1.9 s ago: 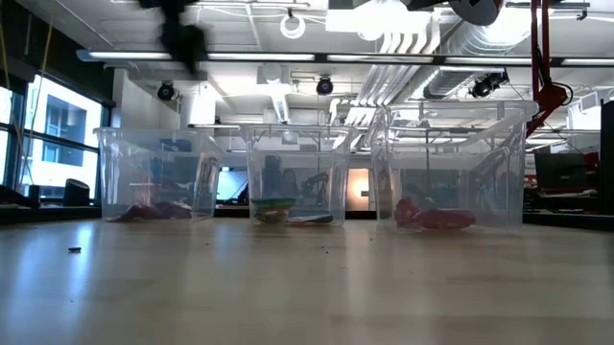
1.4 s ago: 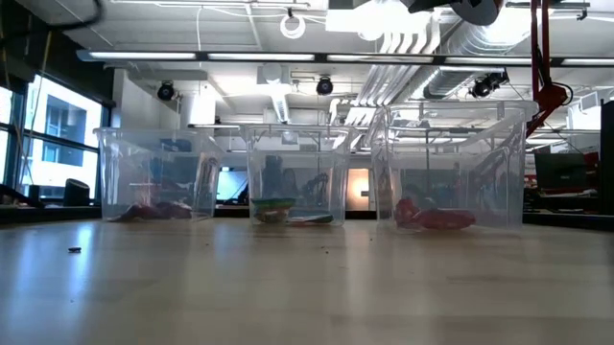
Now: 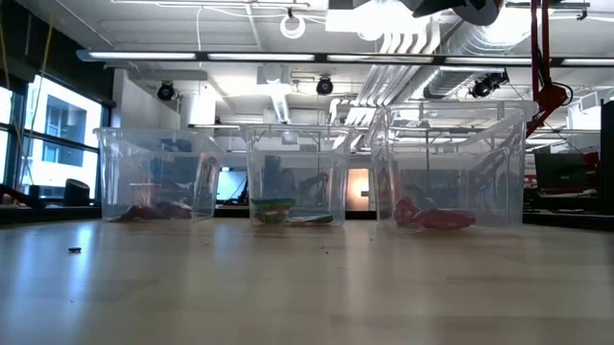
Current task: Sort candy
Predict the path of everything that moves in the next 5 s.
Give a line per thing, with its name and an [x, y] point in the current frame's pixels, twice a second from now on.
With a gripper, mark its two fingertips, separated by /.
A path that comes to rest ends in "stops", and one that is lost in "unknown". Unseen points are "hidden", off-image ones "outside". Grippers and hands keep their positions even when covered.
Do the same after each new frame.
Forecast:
small red candy packet: hidden hidden [352, 52] [404, 69] [460, 106] [467, 152] [474, 198] [477, 217] stops
robot's left gripper: outside outside [255, 85]/[255, 85] [423, 80]/[424, 80] [419, 70]/[430, 67] [335, 14]/outside [226, 28]/[226, 8] [179, 62]/[179, 61] [168, 64]/[168, 64] stops
robot's right gripper: outside/[414, 17] [402, 4]/[417, 21] [402, 4]/[417, 20] outside outside outside outside outside outside outside [452, 39]/[452, 39]

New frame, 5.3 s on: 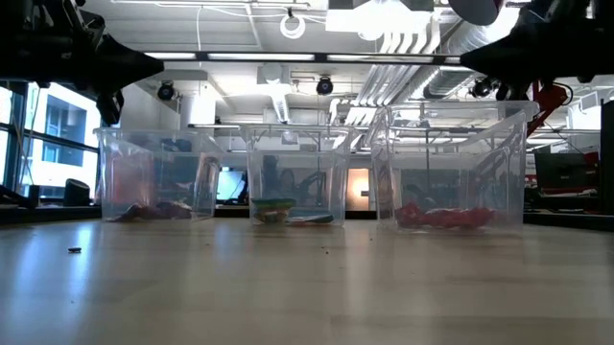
small red candy packet: [477, 217] [476, 217] [475, 217] [452, 216] [420, 215] [416, 217] [416, 217] [416, 217] [417, 217] [418, 215] [419, 211]
clear plastic bin with red candy: [451, 166] [451, 166] [451, 166] [443, 160] [430, 165] [430, 165] [430, 165] [430, 165] [430, 165] [427, 162] [419, 155]
robot's right gripper: [460, 61]/[460, 61] [473, 64]/[473, 64] [483, 72]/[483, 72] [475, 124]/[475, 124] [475, 125]/[475, 125] [475, 126]/[475, 126] [475, 126]/[475, 126] [468, 67]/[468, 67] [478, 60]/[478, 60] [467, 127]/[467, 127] [414, 94]/[414, 94]

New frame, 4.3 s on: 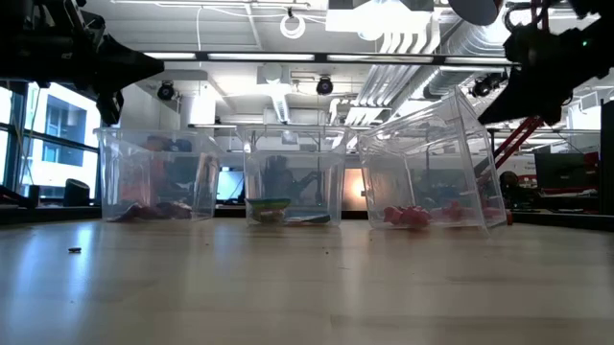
clear plastic bin with red candy: [431, 165] [422, 158] [413, 151] [404, 166] [402, 169] [402, 170] [397, 172] stops
clear plastic bin with green candy: [294, 173] [290, 174] [287, 174] [274, 174] stops
robot's right gripper: [480, 119]/[480, 119] [437, 100]/[437, 100] [376, 95]/[376, 95] [354, 78]/[354, 78] [431, 51]/[431, 51] [423, 112]/[423, 112] [425, 126]/[425, 126] [407, 122]/[407, 122] [433, 105]/[433, 105] [443, 118]/[443, 118] [456, 145]/[456, 145]

